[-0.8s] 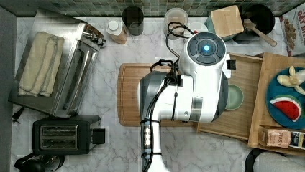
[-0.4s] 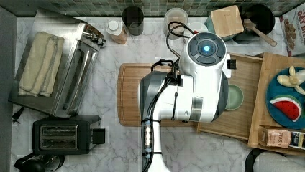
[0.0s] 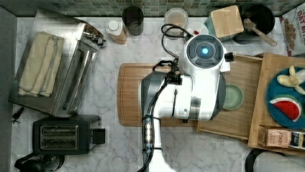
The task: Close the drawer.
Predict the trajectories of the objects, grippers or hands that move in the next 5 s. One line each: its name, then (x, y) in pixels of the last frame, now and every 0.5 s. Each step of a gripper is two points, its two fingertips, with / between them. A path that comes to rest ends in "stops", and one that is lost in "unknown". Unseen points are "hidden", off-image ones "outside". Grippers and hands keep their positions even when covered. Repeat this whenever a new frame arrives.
wooden drawer with black handle: (229, 94) (229, 94) (229, 94) (229, 94) (229, 94) (229, 94) (233, 95) (249, 97) (262, 99) (275, 101) (277, 102)
small green bowl: (230, 97) (230, 97) (230, 97) (230, 97) (230, 97) (230, 97) (233, 97) (246, 100) hidden hidden hidden
gripper: (190, 76)/(186, 73) (183, 77)/(179, 75) (177, 72)/(173, 71) (176, 77)/(173, 76) (176, 81)/(173, 80) (181, 85)/(177, 85) (191, 88)/(187, 88) (211, 91)/(207, 91) (236, 96)/(232, 96) (239, 97)/(235, 96) (239, 97)/(235, 96)

